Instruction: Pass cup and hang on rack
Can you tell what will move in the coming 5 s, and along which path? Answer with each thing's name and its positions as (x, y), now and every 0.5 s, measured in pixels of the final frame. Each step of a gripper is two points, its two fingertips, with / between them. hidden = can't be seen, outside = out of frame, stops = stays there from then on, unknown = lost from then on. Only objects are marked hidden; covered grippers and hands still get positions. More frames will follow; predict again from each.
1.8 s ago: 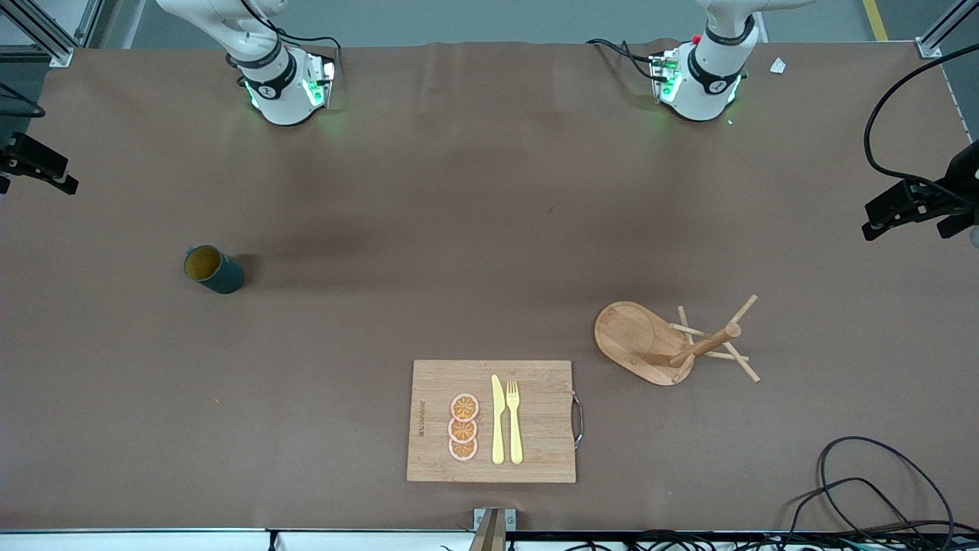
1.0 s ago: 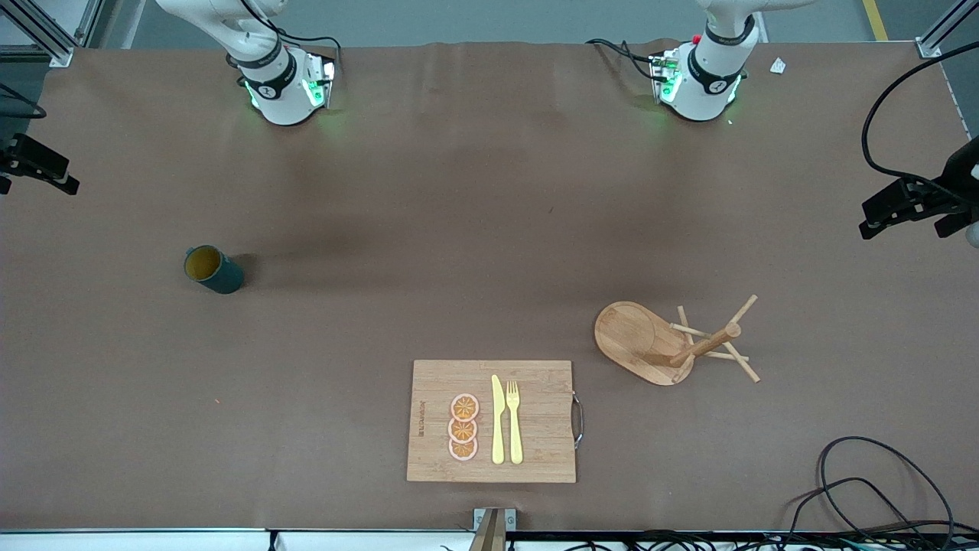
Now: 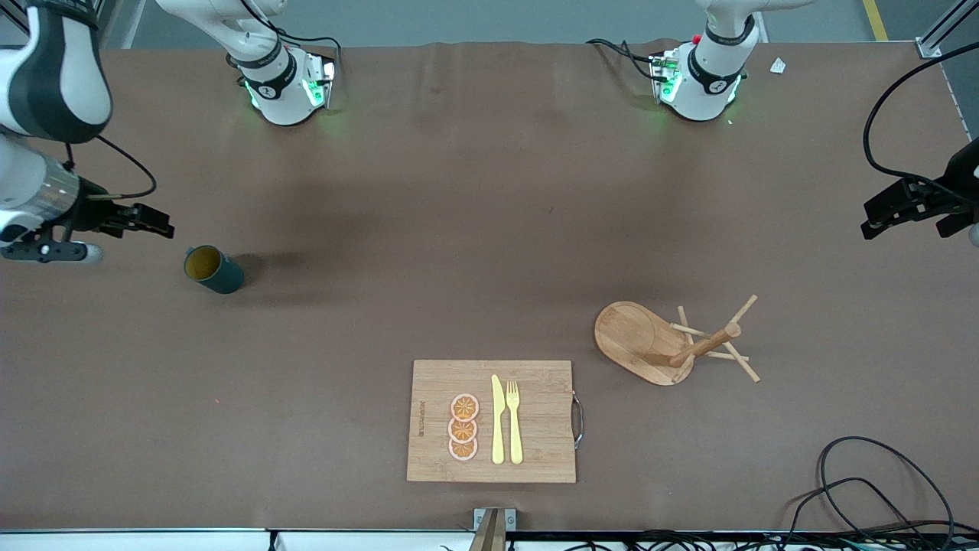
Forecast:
dark teal mug: (214, 269) (214, 269) (214, 269) (214, 269) (214, 269) (214, 269) (215, 270) (217, 271) (224, 264) (252, 252) (354, 229)
robot's right gripper: (123, 232)/(170, 233) (163, 241)/(206, 241) (181, 254)/(222, 255) (194, 261)/(234, 263) (197, 267)/(236, 269) (209, 265)/(240, 267) (221, 267)/(233, 268) (225, 268)/(226, 268) (230, 258)/(232, 258) (264, 249)/(266, 249) (362, 221)/(364, 221)

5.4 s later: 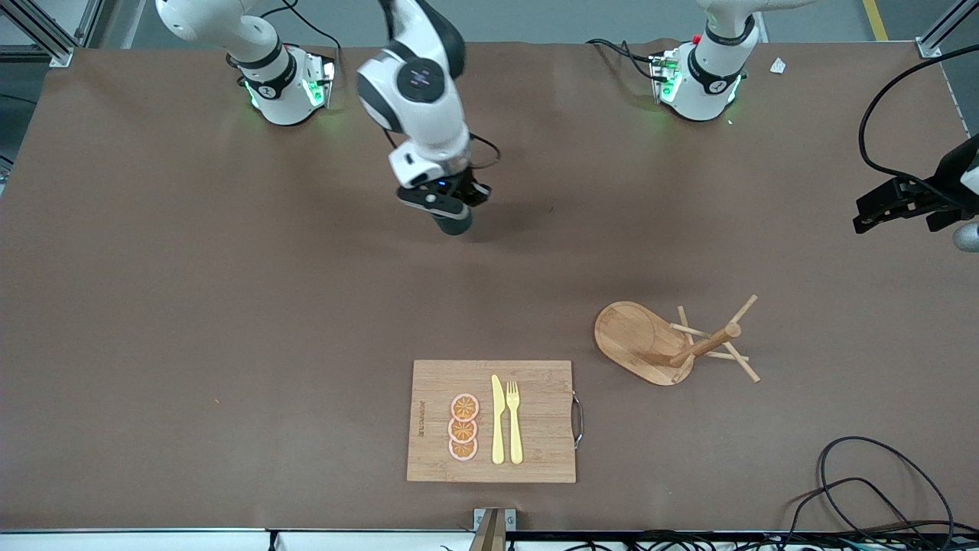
dark teal mug: (451, 211) (496, 234) (502, 233) (508, 231) (517, 221) stops
robot's left gripper: (859, 228)/(927, 225) (833, 233)/(898, 233) (812, 238)/(872, 235) (761, 237)/(818, 223) (690, 234)/(745, 215) (629, 231)/(681, 207) (591, 230)/(641, 205) (569, 227)/(617, 201) (566, 229)/(613, 203) (559, 227)/(605, 201) (517, 215)/(560, 187)
robot's right gripper: (464, 210)/(465, 210) (507, 239)/(508, 239) (512, 238)/(513, 239) (519, 235)/(521, 236) (532, 220)/(533, 221) (531, 219)/(539, 223) (519, 210)/(555, 224) (505, 205)/(543, 220) (495, 205)/(534, 218) (425, 224)/(467, 237) (251, 250)/(298, 256)

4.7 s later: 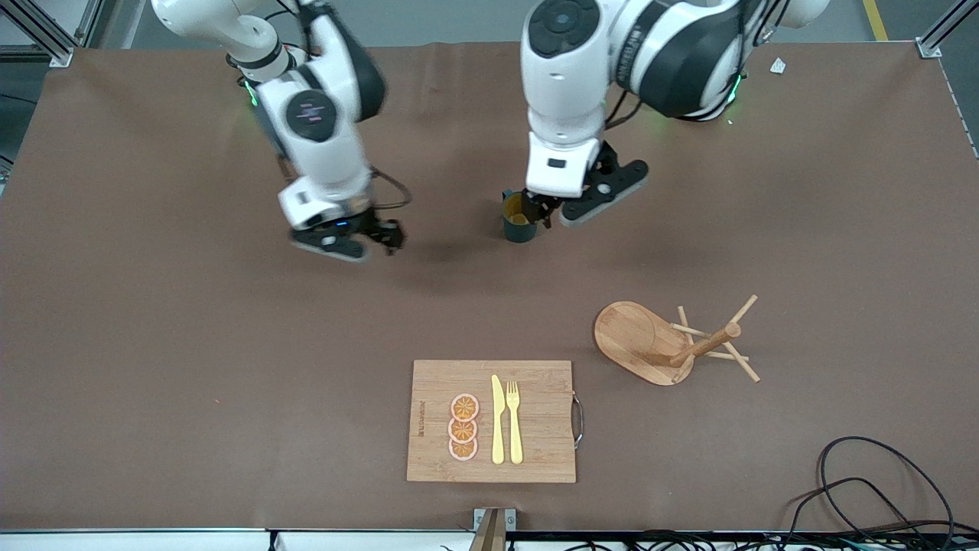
dark teal mug: (520, 217) (520, 217) (520, 217) (520, 217) (521, 219) (525, 222) (518, 227) (511, 233) (518, 237) (562, 255) (615, 274)
robot's left gripper: (547, 223)/(592, 195) (493, 210)/(533, 182) (471, 206)/(503, 180) (492, 213)/(520, 187) (498, 221)/(523, 197) (506, 219)/(518, 207) (506, 219)/(512, 214) (489, 222)/(496, 216) (493, 215)/(500, 208) (546, 237)/(553, 229) (634, 257)/(639, 249)
robot's right gripper: (346, 240)/(389, 251) (181, 247)/(232, 249) (101, 234)/(157, 238) (63, 229)/(122, 235) (25, 226)/(86, 227) (39, 226)/(99, 227) (32, 224)/(93, 226) (15, 208)/(78, 209) (17, 205)/(81, 206) stops

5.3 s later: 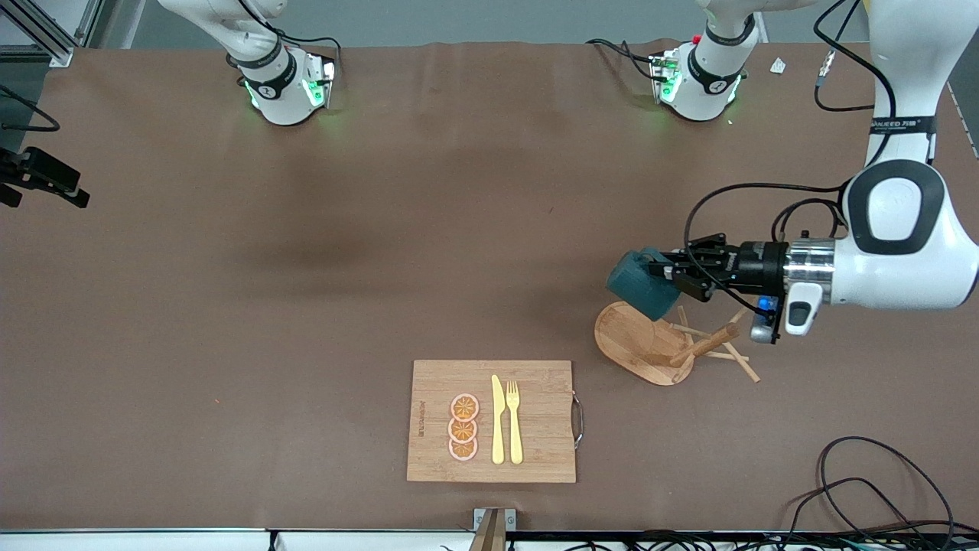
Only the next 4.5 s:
dark teal mug: (644, 285) (665, 309) (682, 323) stops
robot's left gripper: (650, 268)/(653, 260) (679, 292)/(679, 284) (699, 304)/(698, 297) (700, 308)/(698, 300) (729, 318)/(721, 288) (776, 276)/(793, 254) (780, 252)/(831, 245) (787, 231)/(850, 228) (802, 213)/(869, 208) (814, 194)/(879, 192)

